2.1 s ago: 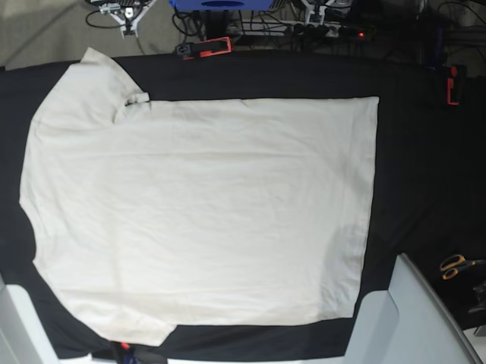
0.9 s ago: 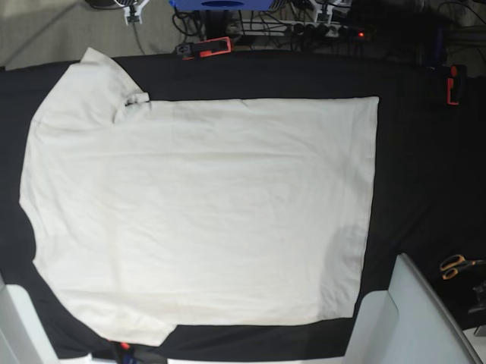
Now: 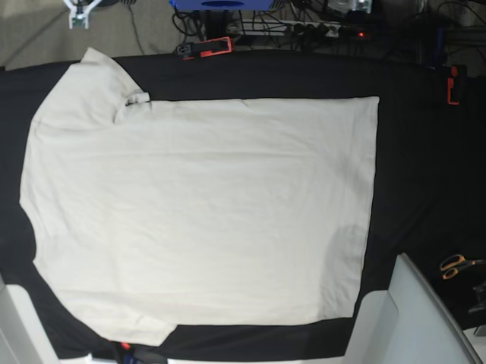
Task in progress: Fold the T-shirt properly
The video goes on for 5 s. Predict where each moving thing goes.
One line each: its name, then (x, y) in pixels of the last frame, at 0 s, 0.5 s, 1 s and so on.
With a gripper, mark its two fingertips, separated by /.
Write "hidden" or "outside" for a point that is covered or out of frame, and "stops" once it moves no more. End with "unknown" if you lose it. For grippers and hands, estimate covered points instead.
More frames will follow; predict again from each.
robot's left gripper: outside (383, 62)/(383, 62) (405, 89)/(405, 89) (402, 80)/(402, 80) (402, 80)/(402, 80) (407, 76)/(399, 79) (400, 85)/(390, 93) (382, 95)/(372, 104) (378, 103)/(368, 112) (371, 105)/(361, 113) (363, 106)/(362, 107)
robot's right gripper: outside (74, 89)/(70, 89) (58, 112)/(40, 103) (59, 94)/(45, 82) (78, 100)/(63, 90) (76, 90)/(76, 90) stops

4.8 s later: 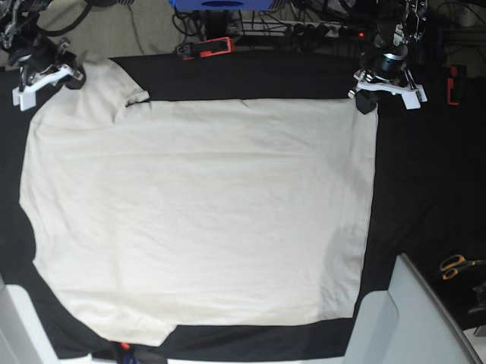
white T-shirt: (190, 206) (189, 208) (192, 216) (192, 226) (193, 235) (194, 241) (194, 245) (193, 249) stops
robot's left gripper: (364, 106)/(363, 106) (352, 108)/(351, 109) (359, 141)/(358, 141) (349, 169)/(348, 169) (353, 184)/(352, 184) (347, 191)/(346, 191) (353, 211)/(351, 211) (334, 209)/(332, 209) (340, 224)/(339, 224) (342, 238)/(341, 238) (343, 234)/(342, 234)
robot's right gripper: (76, 90)/(76, 90) (66, 104)/(65, 104) (49, 153)/(49, 153) (61, 182)/(61, 182) (64, 203)/(63, 203) (58, 219)/(58, 218) (55, 235)/(55, 234) (57, 239)/(57, 238) (63, 238)/(62, 238) (68, 244)/(68, 244) (67, 248)/(67, 248)

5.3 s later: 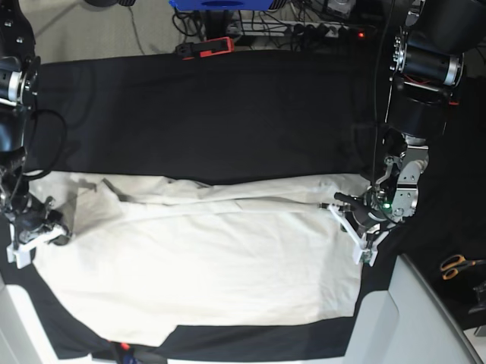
robot's left gripper: (346, 228)/(345, 227) (346, 225)/(345, 225) (410, 251)/(386, 258) (394, 160)/(374, 169) (378, 148)/(360, 157) (372, 146)/(354, 156) (367, 148)/(349, 161) (373, 159)/(356, 180) (372, 171)/(358, 193) (360, 182)/(344, 205) (351, 183)/(346, 191)
robot's right gripper: (63, 246)/(62, 246) (66, 248)/(58, 244) (33, 268)/(14, 249) (27, 190)/(25, 165) (18, 198)/(23, 174) (29, 192)/(30, 178) (31, 186)/(31, 185) stops

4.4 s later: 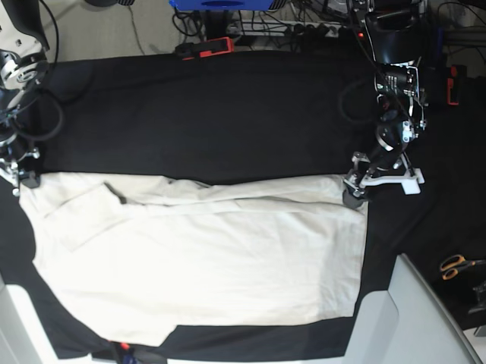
white T-shirt: (192, 251) (192, 248) (192, 245) (192, 242) (189, 228) (188, 211) (188, 193) (190, 174) stops
robot's left gripper: (365, 180)/(350, 202) (351, 184)/(345, 193) (354, 182)/(353, 182) (356, 174)/(355, 174) (356, 151)/(355, 151) (353, 134)/(352, 135) (352, 112)/(351, 112) (364, 91)/(363, 91) (366, 88)/(365, 89) (415, 65)/(402, 79) (466, 152)/(448, 165)
robot's right gripper: (31, 185)/(31, 184) (31, 185)/(31, 184) (30, 183)/(30, 182) (23, 173)/(23, 173) (14, 163)/(14, 163) (9, 141)/(9, 141) (12, 123)/(12, 123) (11, 108)/(11, 108) (14, 109)/(14, 106) (4, 99)/(0, 80) outside

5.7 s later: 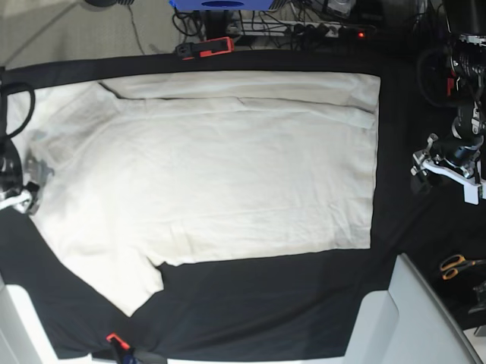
robot's left gripper: (436, 184)/(417, 192) (436, 183)/(416, 192) (435, 173)/(415, 180) stops
robot's right gripper: (30, 217)/(12, 205) (37, 206)/(18, 197) (27, 200)/(26, 200) (30, 195)/(29, 195) (21, 196)/(19, 195) (30, 176)/(29, 175) (32, 160)/(31, 160) (37, 149)/(36, 148) (28, 197)/(3, 189) (52, 226)/(30, 216) (62, 216)/(40, 207)

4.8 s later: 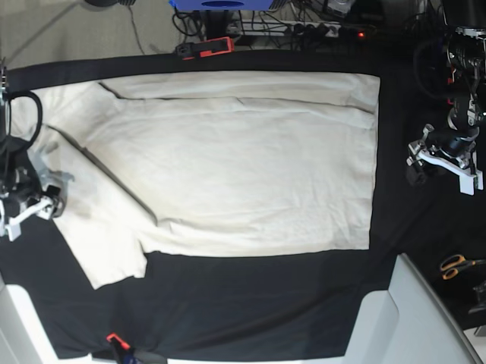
white T-shirt: (197, 168) (197, 168) (197, 168) (197, 168) (197, 168) (196, 168) (196, 168) (195, 168) (194, 165) (191, 158) (191, 158)
robot's left gripper: (433, 174)/(413, 182) (433, 173)/(413, 181) (433, 177)/(413, 185) (434, 186)/(415, 196) (397, 222)/(380, 236) (377, 212)/(359, 224) (371, 201)/(363, 205) (366, 201)/(365, 201) (365, 182)/(364, 183) (374, 165)/(374, 165) (390, 168)/(376, 177)
robot's right gripper: (58, 215)/(36, 205) (74, 217)/(58, 210) (73, 217)/(58, 212) (62, 215)/(61, 215) stops

